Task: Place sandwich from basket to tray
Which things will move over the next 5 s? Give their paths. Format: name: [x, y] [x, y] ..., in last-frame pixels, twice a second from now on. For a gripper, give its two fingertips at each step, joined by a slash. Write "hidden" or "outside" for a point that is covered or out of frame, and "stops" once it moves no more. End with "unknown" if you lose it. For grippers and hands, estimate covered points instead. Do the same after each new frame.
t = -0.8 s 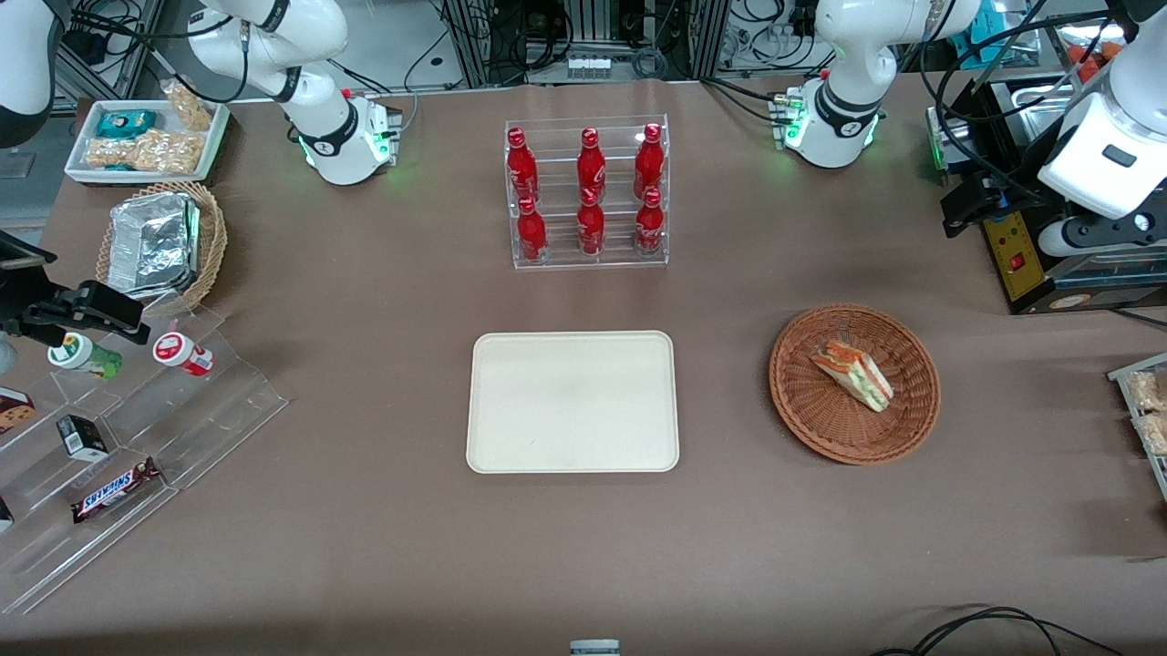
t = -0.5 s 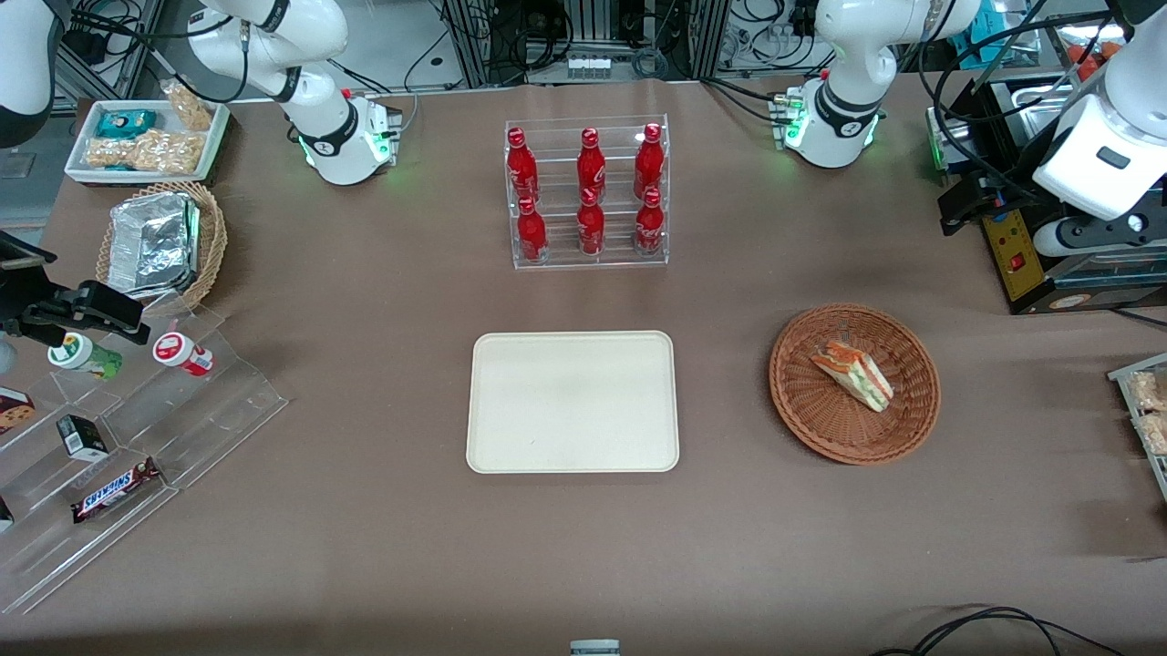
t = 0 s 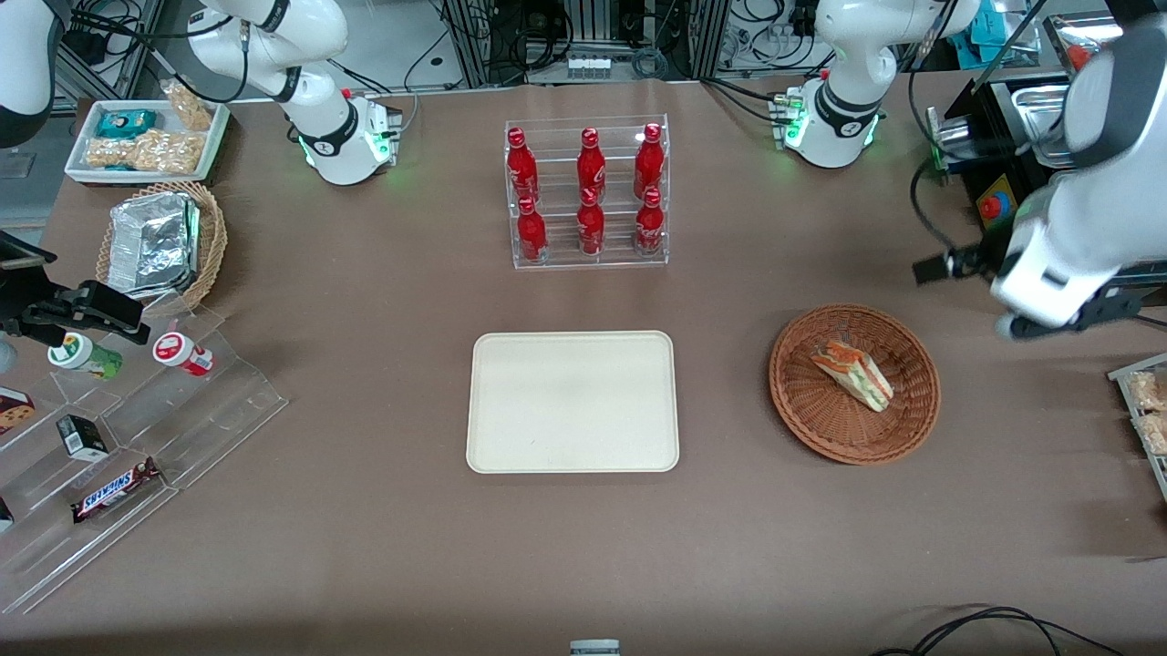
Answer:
wrapped triangular sandwich: [853, 375] [853, 375] [853, 375] [853, 375] [850, 374] [815, 364] [684, 370] [594, 374] [574, 377] stops
gripper: [921, 279]/[988, 262] [879, 361]/[922, 326] [859, 388]/[889, 347] [839, 389]/[863, 350] [841, 384]/[851, 360] [810, 355]/[816, 346] [669, 348]/[678, 343] [593, 358]/[602, 356] [570, 363]/[584, 361] [560, 360]/[609, 352] [626, 318]/[687, 303]

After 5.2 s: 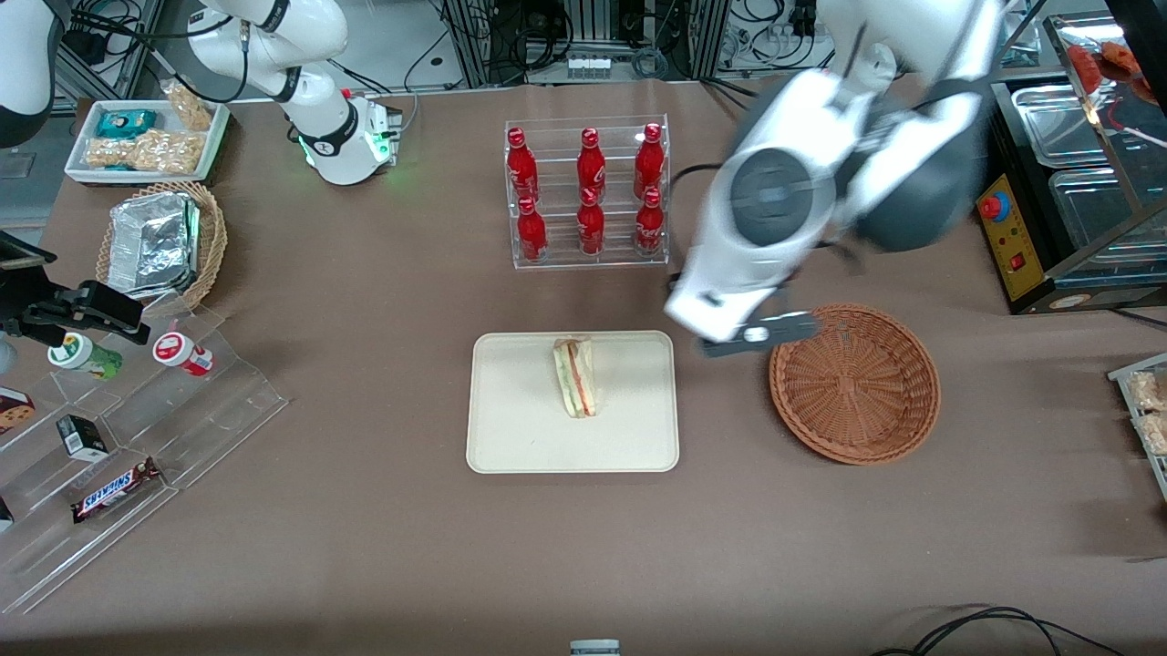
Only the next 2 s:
gripper: [695, 298]/[761, 283] [915, 269]/[987, 253] [953, 263]/[1022, 249] [946, 236]/[1019, 224] [950, 228]/[1026, 215]

